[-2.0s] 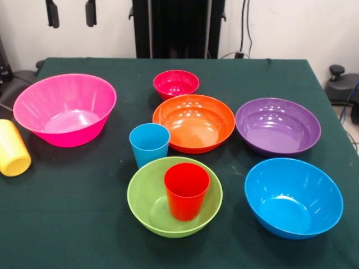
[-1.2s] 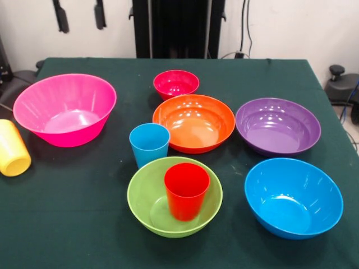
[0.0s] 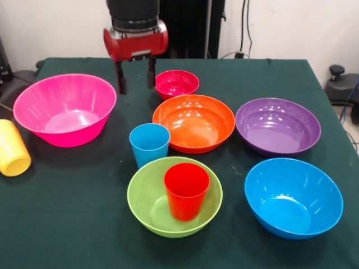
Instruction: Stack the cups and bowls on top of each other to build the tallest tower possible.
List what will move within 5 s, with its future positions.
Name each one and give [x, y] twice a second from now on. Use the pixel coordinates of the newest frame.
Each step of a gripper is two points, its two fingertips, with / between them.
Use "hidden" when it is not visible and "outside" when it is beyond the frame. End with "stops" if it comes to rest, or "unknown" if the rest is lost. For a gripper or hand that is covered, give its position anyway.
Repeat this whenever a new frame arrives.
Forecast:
large pink bowl: [65, 109] [65, 109] [65, 109] [65, 109] [65, 109] [65, 109] [64, 110] [63, 110] [59, 111] [53, 112] [53, 112]
gripper: [151, 88]/[130, 92] [140, 101]/[121, 106] [118, 88]/[98, 92] [120, 86]/[100, 89] [141, 92]/[123, 96] [145, 95]/[129, 100] [141, 94]/[124, 99] [140, 94]/[124, 99] [137, 92]/[121, 97] [129, 89]/[111, 93] [129, 89]/[111, 93]

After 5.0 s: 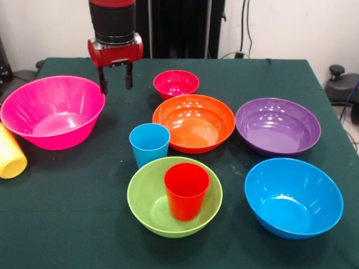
large pink bowl: [53, 112] [53, 112] [54, 112] [56, 110] [65, 104] [70, 101] [70, 105] [64, 118] [61, 122] [61, 126] [61, 127]
gripper: [129, 89]/[111, 93] [122, 88]/[104, 92] [114, 87]/[95, 90] [124, 91]/[107, 95] [129, 95]/[113, 99] [130, 96]/[114, 100] [124, 95]/[108, 99] [106, 92]/[88, 96] [103, 91]/[85, 94] [112, 103]/[94, 107] [115, 113]/[97, 117]

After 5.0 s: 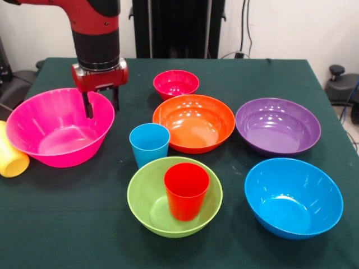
large pink bowl: [61, 127] [59, 128] [56, 128] [47, 125] [37, 112] [41, 98] [63, 103] [82, 110] [92, 112] [104, 117] [117, 123]
yellow cup: [8, 150] [6, 151] [0, 160] [0, 160] hidden hidden hidden hidden hidden hidden hidden
gripper: [115, 113]/[97, 118] [110, 121]/[106, 122] [108, 122]/[104, 123] [94, 116]/[94, 116] [75, 91]/[75, 91] [83, 77]/[83, 77] [113, 82]/[113, 82] [141, 91]/[141, 91] [149, 92]/[149, 92] [161, 101]/[161, 101] [171, 110]/[171, 110]

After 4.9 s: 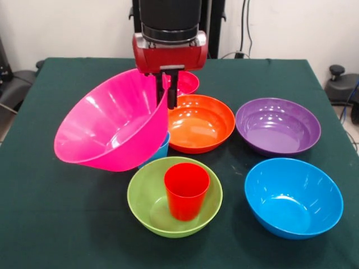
large pink bowl: [115, 122] [125, 127] [121, 127] [120, 126] [126, 125] [137, 126] [140, 128] [129, 136] [127, 142] [130, 140] [136, 142]
gripper: [170, 109]/[170, 109] [179, 114]/[179, 114] [174, 114]/[174, 114] [172, 115]/[172, 115] [178, 116]/[178, 116] [200, 112]/[200, 112] [198, 116]/[198, 116] [186, 125]/[186, 125] [184, 136]/[184, 136] [188, 133]/[188, 133] [196, 134]/[196, 134]

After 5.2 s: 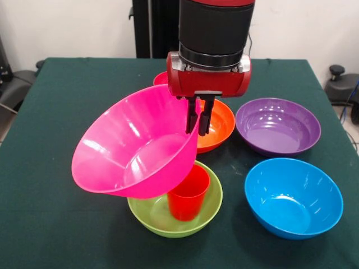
large pink bowl: [138, 143] [133, 142] [131, 140] [144, 142] [155, 146] [157, 148] [145, 153] [142, 155] [142, 156] [142, 156] [148, 158]
gripper: [198, 134]/[198, 134] [198, 135]/[198, 135] [188, 133]/[188, 133] [200, 135]/[200, 135] [215, 140]/[215, 140] [216, 140]/[216, 140] [231, 139]/[204, 139] [231, 139]/[204, 139] [231, 139]/[204, 139] [225, 137]/[206, 137] [212, 136]/[212, 136]

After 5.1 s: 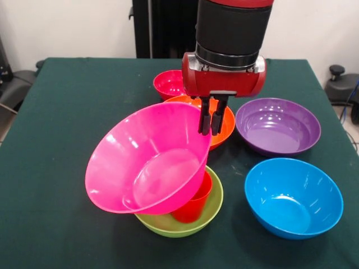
large pink bowl: [149, 159] [149, 159] [151, 160] [151, 160] [154, 158] [165, 153] [178, 148] [196, 153] [227, 166] [232, 189] [246, 249]
red cup: [188, 193] [189, 194] [189, 194] [189, 194] [190, 194] [190, 194] [188, 194] [189, 193] [190, 192] [189, 195] [184, 201]
gripper: [211, 135]/[211, 135] [211, 134]/[211, 134] [213, 134]/[213, 134] [213, 134]/[213, 134] [214, 134]/[214, 134] [225, 125]/[225, 125] [242, 117]/[242, 117] [249, 118]/[239, 118] [265, 118]/[236, 120] [266, 118]/[237, 120] [261, 116]/[233, 118]

